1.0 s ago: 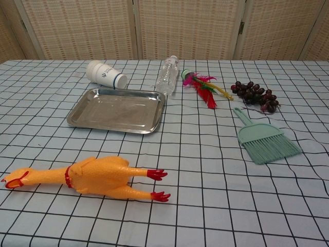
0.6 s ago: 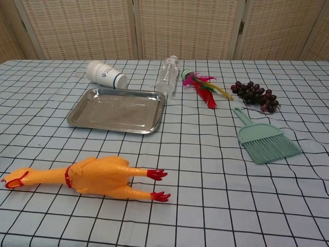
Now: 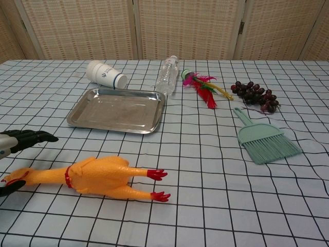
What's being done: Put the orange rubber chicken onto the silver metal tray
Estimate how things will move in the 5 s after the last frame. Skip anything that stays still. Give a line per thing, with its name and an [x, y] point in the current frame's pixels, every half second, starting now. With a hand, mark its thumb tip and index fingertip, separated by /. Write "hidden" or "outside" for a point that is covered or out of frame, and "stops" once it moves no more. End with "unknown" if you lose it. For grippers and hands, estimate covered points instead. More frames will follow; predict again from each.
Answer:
orange rubber chicken: [93, 179] [93, 179] [102, 179] [108, 170] [116, 158] [123, 152] [130, 152] [134, 151] [129, 145] [127, 144] [126, 139]
left robot hand: [24, 182]/[57, 139] [47, 190]/[73, 146] [60, 177]/[69, 163] [64, 172]/[73, 156] [69, 168]/[79, 153] [75, 164]/[84, 148] [82, 161]/[91, 145] [84, 158]/[94, 143] [82, 157]/[93, 140] [79, 154]/[91, 138] [76, 150]/[88, 134]
right robot hand: outside outside outside outside outside [280, 179]/[240, 115] [196, 167]/[172, 114] [151, 166]/[141, 124] [137, 158]/[131, 121] [143, 163]/[132, 120] [147, 163]/[131, 114]

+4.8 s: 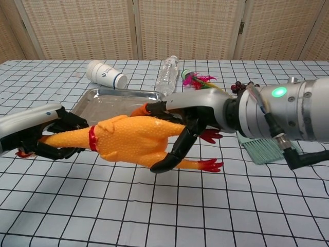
orange rubber chicken: [125, 140] [126, 137] [126, 133] [126, 132] [125, 123] [124, 102] [128, 93] [128, 96] [127, 105] [124, 105] [120, 106]
left robot hand: [76, 149]/[88, 134] [75, 152]/[88, 135] [75, 153]/[88, 135] [74, 150]/[87, 134] [70, 142]/[86, 126] [74, 126]/[88, 111] [86, 108]/[97, 95] [89, 103]/[99, 92] [92, 109]/[105, 89] [100, 110]/[113, 89] [105, 102]/[117, 82]
right robot hand: [152, 169]/[131, 116] [141, 154]/[130, 112] [134, 142]/[130, 107] [145, 148]/[132, 105] [171, 145]/[144, 88] [212, 100]/[180, 43] [252, 76]/[217, 27] [250, 92]/[216, 47] [247, 97]/[214, 52] [252, 94]/[218, 50] [259, 91]/[222, 46]

